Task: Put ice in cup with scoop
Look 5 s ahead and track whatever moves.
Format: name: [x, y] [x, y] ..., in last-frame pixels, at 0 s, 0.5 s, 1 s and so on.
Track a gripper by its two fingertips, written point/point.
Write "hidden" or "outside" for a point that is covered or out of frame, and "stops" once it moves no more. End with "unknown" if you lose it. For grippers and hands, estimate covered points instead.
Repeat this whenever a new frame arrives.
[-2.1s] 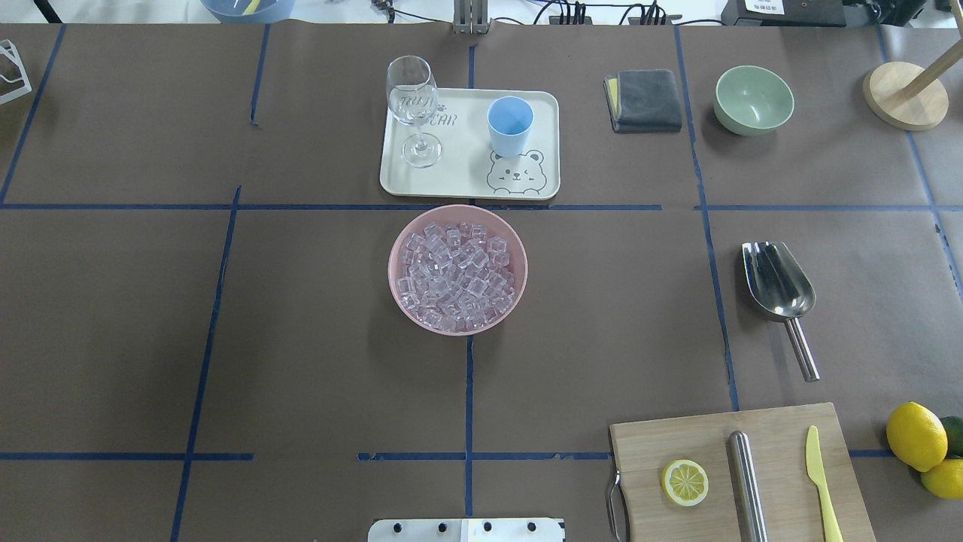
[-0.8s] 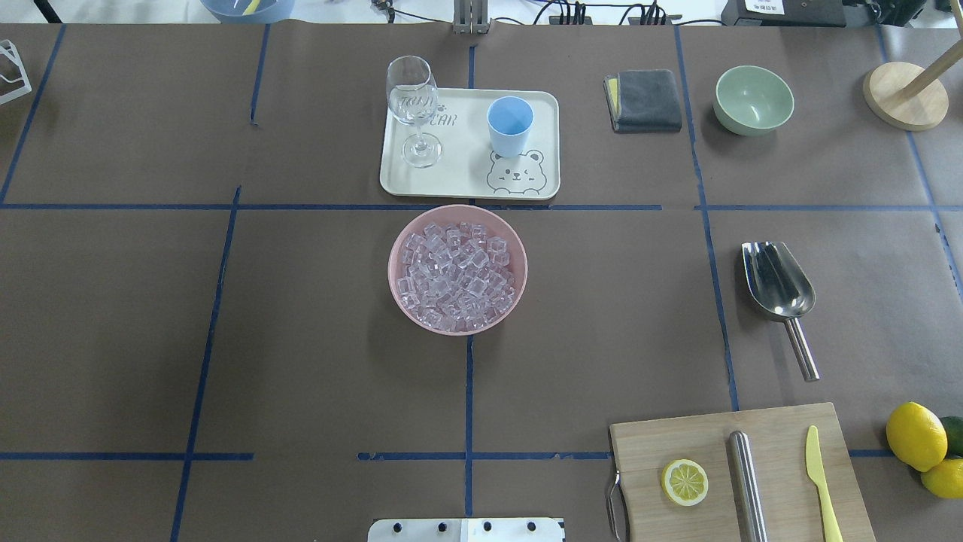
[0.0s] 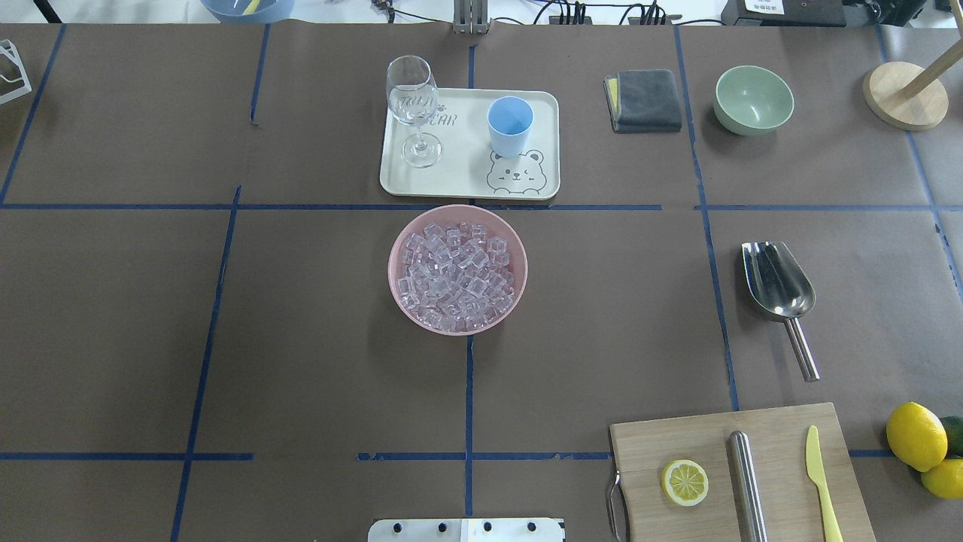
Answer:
metal scoop: [781, 295] [781, 295] [781, 295] [781, 295] [781, 295] [781, 295] [781, 295] [776, 294] [749, 292] [688, 291] [614, 278]
robot's left gripper: outside [1, 164]/[36, 189] [164, 209]/[172, 255] [286, 237]/[286, 289] [307, 243]/[310, 295] [307, 243]/[310, 296] [304, 245]/[307, 297] [303, 245]/[306, 297] [304, 246]/[308, 297] [334, 264]/[338, 315] [362, 263]/[368, 313]
robot's right gripper: outside outside [937, 249]/outside [844, 284]/[890, 277] [789, 313]/[840, 313] [767, 352]/[821, 348] [765, 361]/[814, 357] [780, 355]/[797, 354] [770, 354]/[781, 349] [718, 356]/[729, 349] [644, 350]/[654, 342]

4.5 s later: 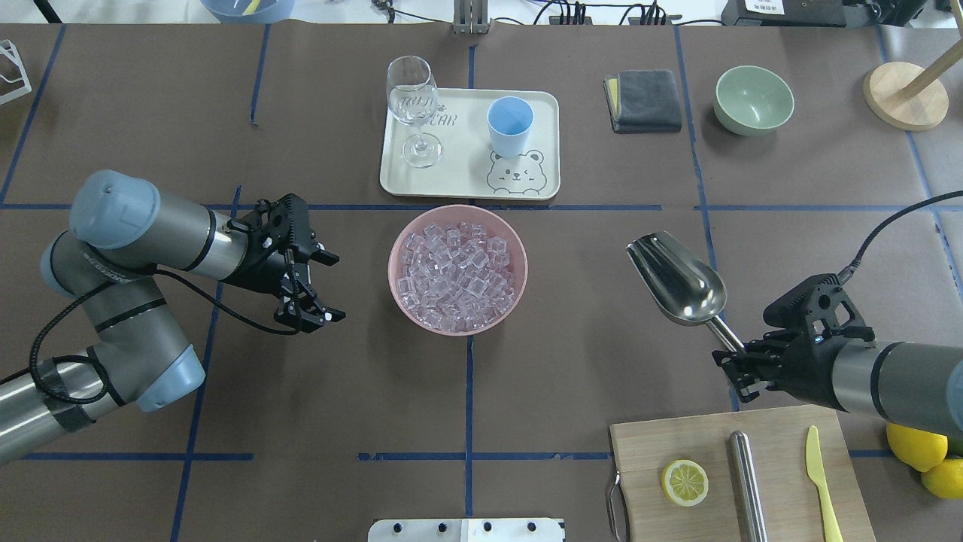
metal scoop: [686, 291] [612, 278] [553, 269] [532, 273] [536, 287] [535, 288] [532, 284] [530, 280] hidden hidden hidden
robot's left gripper: [335, 264]/[339, 315] [363, 263]/[369, 313] [365, 264]/[372, 313] [368, 262]/[374, 312] [374, 260]/[380, 310] [377, 259]/[384, 309] [379, 260]/[386, 310] stops
robot's right gripper: [716, 357]/[727, 349] [642, 350]/[652, 341] [585, 334]/[596, 324] [592, 327]/[602, 315] [612, 323]/[619, 308] [607, 307]/[612, 292] [608, 299]/[613, 283] [596, 292]/[601, 277] [575, 286]/[580, 271] [561, 289]/[566, 274] [557, 296]/[562, 282]

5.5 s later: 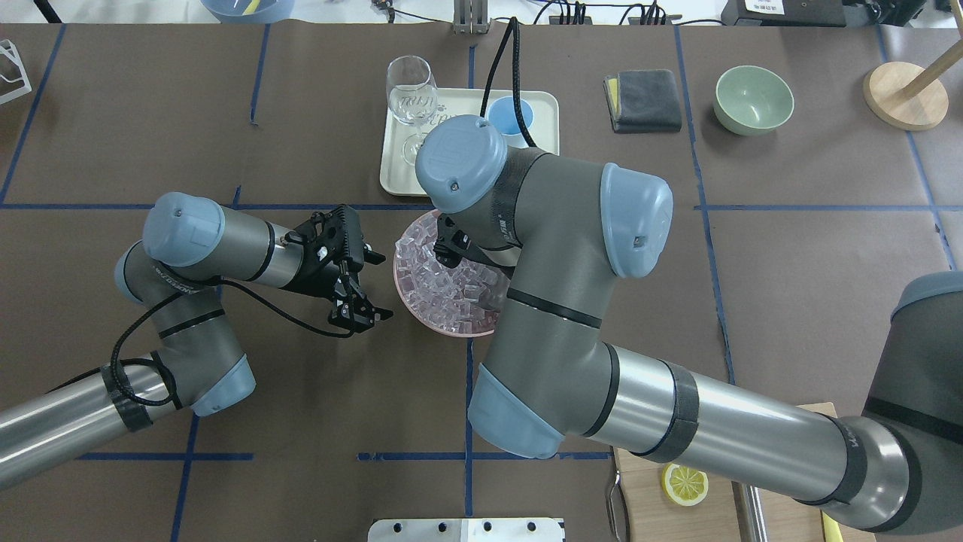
metal scoop: [494, 289] [497, 289] [507, 288] [504, 286] [487, 280] [482, 277] [480, 276] [478, 277] [472, 274] stops
pink bowl of ice: [462, 271] [463, 271] [468, 269] [463, 269] [444, 266] [442, 264] [442, 262] [440, 261] [438, 259] [437, 258] [427, 262]
robot's left gripper: [382, 265]/[388, 316] [384, 265]/[390, 316] [384, 265]/[390, 316] [384, 264]/[390, 315] [385, 264]/[391, 315] [385, 263]/[391, 315] [381, 258]/[387, 309] [379, 255]/[384, 306] [378, 253]/[384, 305] [378, 253]/[384, 304] [363, 254]/[367, 307]
robot's right gripper: [559, 304]/[564, 290] [562, 308]/[566, 294] [569, 310]/[573, 297] [562, 310]/[567, 297] [536, 306]/[542, 294] [524, 301]/[529, 288] [520, 302]/[526, 290] [523, 306]/[529, 294] [514, 305]/[521, 294] stops

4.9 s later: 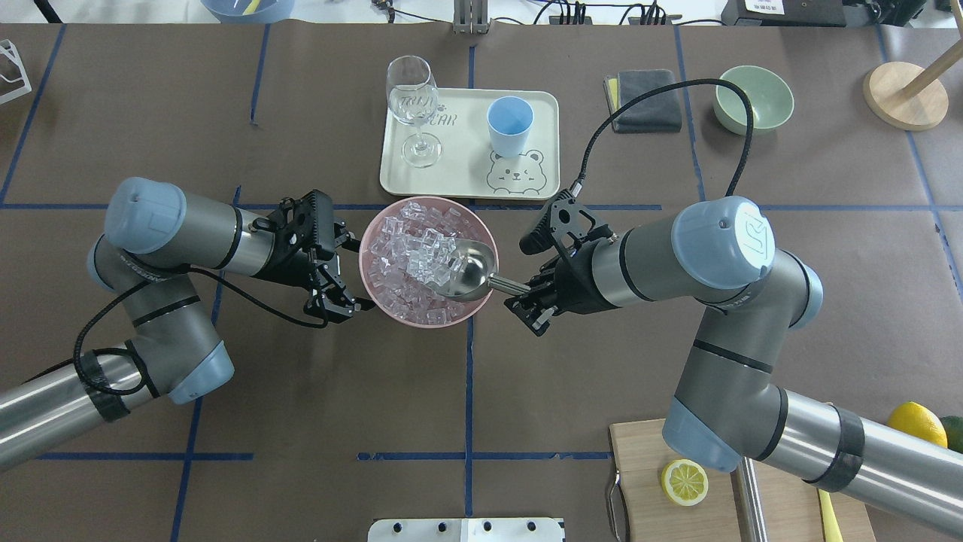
metal scoop: [466, 271] [466, 269] [462, 268] [482, 222] [502, 176] [526, 144] [547, 134] [559, 129] [562, 135] stops
robot's left gripper: [368, 253]/[372, 305] [351, 256]/[352, 309] [349, 253]/[351, 306] [337, 238]/[340, 290] [300, 223]/[304, 274] [286, 219]/[291, 270] stops
robot's right gripper: [507, 307]/[514, 296] [507, 309]/[515, 299] [501, 309]/[509, 300] [502, 299]/[509, 289] [525, 234]/[534, 226] [552, 193]/[563, 188] [566, 180]/[577, 175] [578, 176]/[590, 171] [582, 179]/[595, 174] stops

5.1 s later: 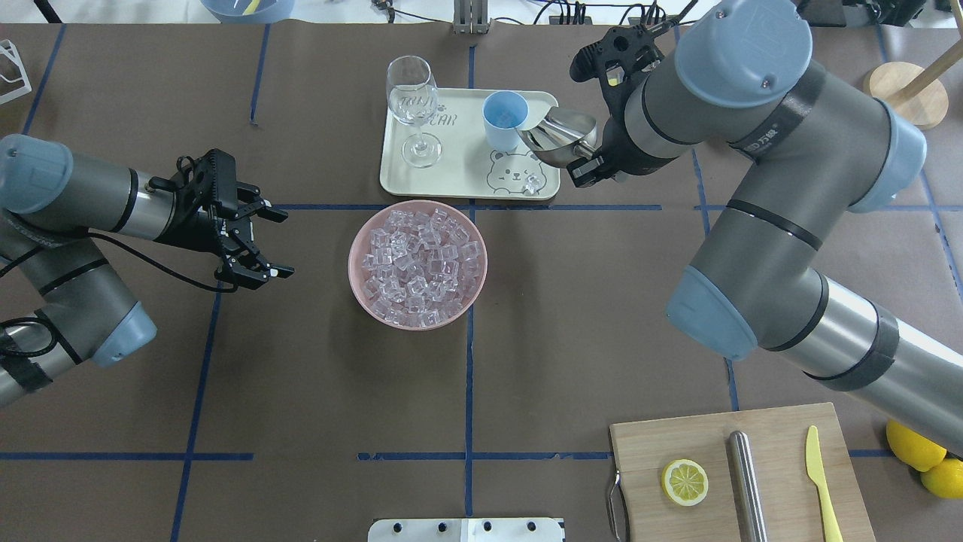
metal scoop: [564, 140] [570, 137] [635, 148] [741, 174] [806, 207] [806, 238] [791, 269] [783, 295] stops
robot's left gripper: [286, 222]/[291, 273] [288, 223]/[292, 274] [288, 223]/[292, 273] [275, 212]/[281, 262] [230, 197]/[240, 246] [194, 200]/[206, 247] [172, 210]/[186, 251] [156, 205]/[172, 243] [152, 202]/[168, 240] [126, 189]/[147, 224] [50, 158]/[85, 186]
robot's right gripper: [586, 180]/[599, 174] [593, 177]/[606, 171] [653, 191]/[667, 186] [747, 221]/[761, 219] [818, 256]/[832, 256] [802, 288]/[816, 289] [780, 321]/[793, 322] [773, 342]/[787, 343] [760, 350]/[800, 351] [746, 357]/[804, 357] [768, 334]/[827, 332]

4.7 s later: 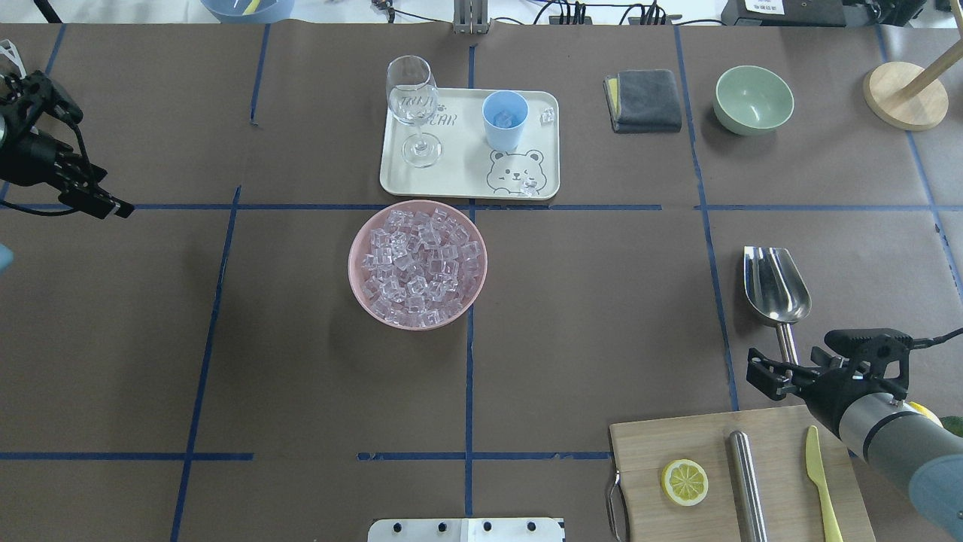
robot's left gripper: [108, 181]/[132, 214] [13, 147]/[53, 173] outside outside outside outside outside outside outside outside outside
robot's right gripper: [750, 354]/[808, 353] [780, 321]/[840, 318] [847, 282]/[908, 274] [940, 228]/outside outside outside outside stops

